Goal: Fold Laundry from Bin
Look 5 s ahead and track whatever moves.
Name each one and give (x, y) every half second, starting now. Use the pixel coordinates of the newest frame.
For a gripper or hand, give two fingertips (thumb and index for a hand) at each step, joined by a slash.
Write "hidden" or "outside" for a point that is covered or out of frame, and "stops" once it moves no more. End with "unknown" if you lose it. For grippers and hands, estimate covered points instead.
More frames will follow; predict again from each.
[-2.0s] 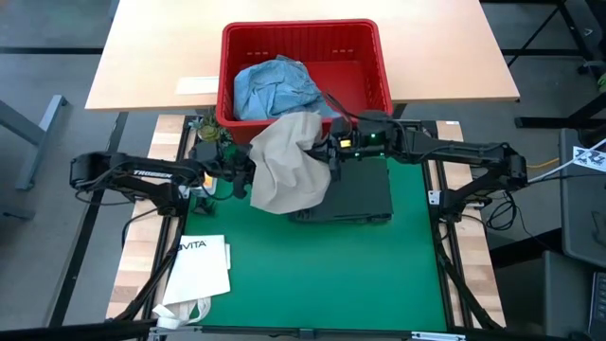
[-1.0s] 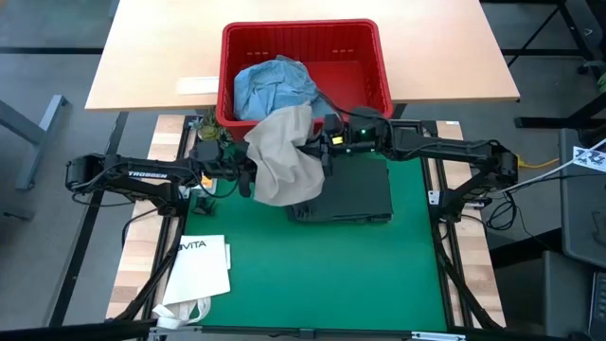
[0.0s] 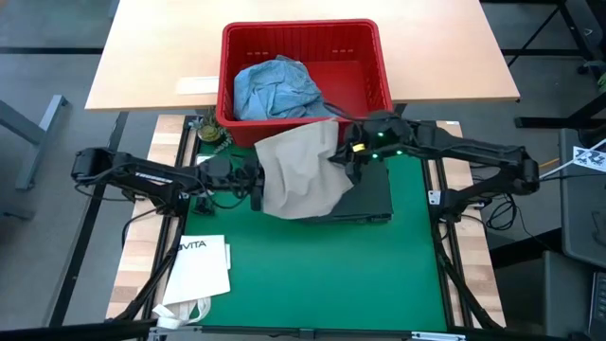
beige folded garment: (301, 170) (326, 180) (333, 185) (333, 186) (333, 186) (334, 185) (334, 185) (334, 185) (335, 185) (337, 186) (340, 187)
left gripper: (282, 180)/(282, 183) (295, 191)/(295, 194) (298, 190)/(298, 197) (298, 184)/(299, 195) (305, 184)/(307, 196) (312, 185)/(315, 196) (313, 185)/(317, 196) (313, 185)/(317, 196) (313, 185)/(317, 196) (314, 182)/(317, 194) (315, 179)/(317, 190)
right gripper: (328, 157)/(328, 160) (354, 161)/(354, 164) (359, 156)/(359, 163) (356, 155)/(357, 166) (355, 156)/(355, 167) (353, 158)/(354, 169) (360, 174)/(361, 184) (353, 198)/(355, 207) (343, 212)/(346, 221) (347, 208)/(350, 216) (358, 196)/(360, 205)

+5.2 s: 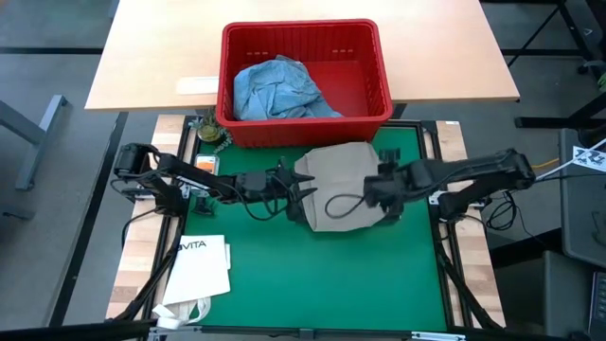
left gripper: (315, 177)/(317, 189) (319, 198)/(320, 210) (337, 209)/(338, 222) (333, 198)/(335, 210) (330, 186)/(331, 198) (325, 174)/(328, 185) (319, 161)/(323, 170) (317, 154)/(322, 163) (324, 180)/(325, 191) (326, 201)/(325, 212) (324, 203)/(324, 213)
right gripper: (363, 191)/(365, 200) (355, 157)/(356, 165) (358, 153)/(359, 161) (358, 151)/(359, 158) (358, 149)/(359, 156) (356, 156)/(357, 163) (352, 178)/(353, 183) (354, 175)/(355, 180) (356, 189)/(357, 194) (361, 202)/(362, 207) (363, 204)/(364, 208)

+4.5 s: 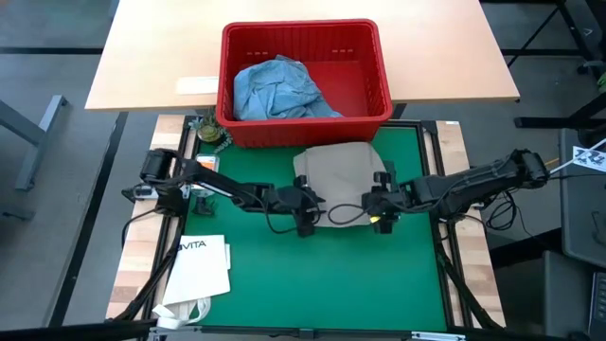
left gripper: (326, 201)/(325, 212) (324, 203)/(324, 213) (324, 191)/(325, 202) (308, 128)/(312, 139) (293, 89)/(299, 98) (285, 76)/(292, 84) (285, 75)/(292, 82) (285, 73)/(293, 81) (285, 73)/(293, 81) (285, 76)/(293, 84) (286, 81)/(294, 88)

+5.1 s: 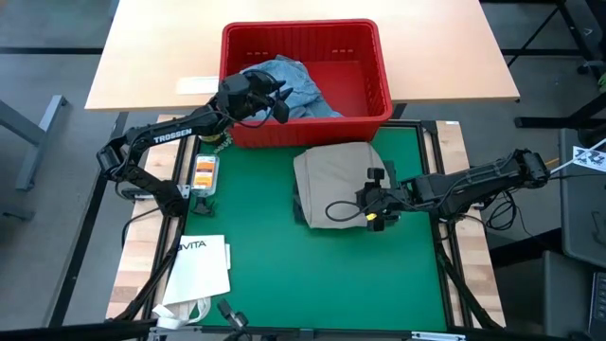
light blue jeans: (280, 93) (280, 93) (280, 93) (280, 93) (280, 93) (280, 93) (280, 93) (280, 93) (283, 90) (289, 82) (298, 81)
left gripper: (286, 81)/(294, 88) (286, 81)/(294, 88) (269, 68)/(278, 75) (250, 58)/(259, 62) (258, 54)/(268, 58) (258, 72)/(269, 77) (258, 75)/(268, 80) (259, 79)/(263, 81) (266, 67)/(269, 69) (282, 47)/(284, 49) (294, 47)/(296, 50)
right gripper: (355, 199)/(356, 204) (355, 199)/(356, 204) (355, 194)/(356, 202) (354, 190)/(355, 202) (349, 189)/(351, 201) (349, 189)/(351, 201) (349, 189)/(351, 201) (349, 189)/(351, 201) (350, 185)/(350, 197) (354, 166)/(351, 177) (359, 122)/(356, 136)
hand on the left: outside (239, 336)/(228, 328) (239, 330)/(221, 317) (220, 306)/(201, 289) (234, 275)/(216, 256) (232, 271)/(217, 249) (230, 270)/(216, 248) (228, 270)/(218, 249) (235, 277)/(224, 256) (245, 294)/(234, 274) (252, 323)/(241, 304)

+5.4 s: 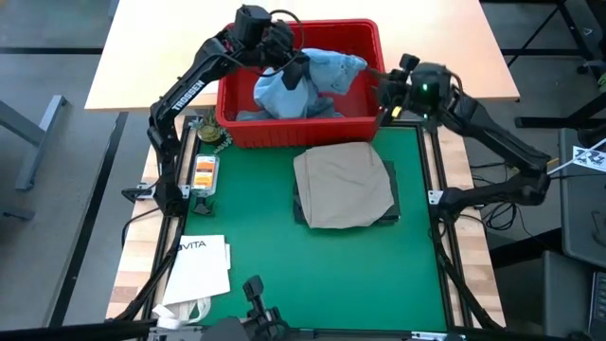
light blue jeans: (302, 84) (307, 90) (307, 93) (306, 95) (307, 95) (315, 95) (332, 103) (341, 130) (342, 162) (343, 173) (342, 185)
left gripper: (305, 57)/(307, 60) (312, 69)/(314, 72) (307, 76)/(309, 79) (310, 81)/(312, 84) (312, 85)/(314, 88) (315, 93)/(317, 95) (327, 124)/(328, 127) (329, 168)/(329, 171) (328, 199)/(327, 202) (331, 209)/(330, 212) (335, 242)/(334, 245)
right gripper: (369, 70)/(365, 89) (362, 77)/(361, 92) (359, 82)/(359, 97) (356, 89)/(356, 100) (356, 92)/(357, 96) (376, 77)/(377, 81) (401, 87)/(401, 91) (396, 131)/(396, 135) (391, 191)/(392, 195) (393, 221)/(394, 225) (405, 238)/(406, 241)

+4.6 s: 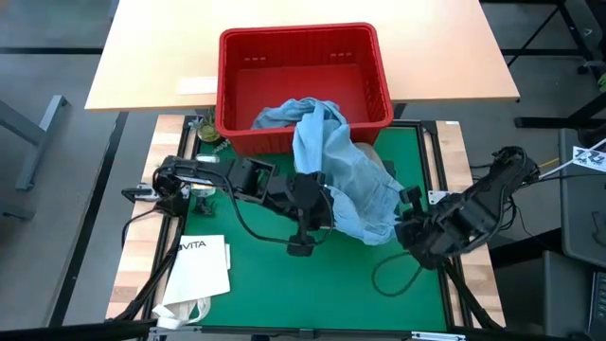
light blue jeans: (343, 174) (342, 188) (344, 198) (348, 205) (352, 210) (351, 210) (346, 209) stops
left gripper: (332, 210)/(331, 213) (336, 250)/(335, 253) (345, 273)/(344, 276) (350, 285)/(349, 288) (353, 291)/(351, 296) (355, 280)/(351, 291) (343, 244)/(339, 256) (300, 188)/(299, 199) (294, 148)/(295, 159) (290, 120)/(295, 131) (282, 116)/(288, 126)
right gripper: (394, 225)/(395, 229) (408, 241)/(409, 244) (420, 253)/(421, 257) (424, 261)/(426, 276) (425, 268)/(428, 292) (423, 269)/(425, 296) (424, 268)/(422, 300) (424, 268)/(421, 301) stops

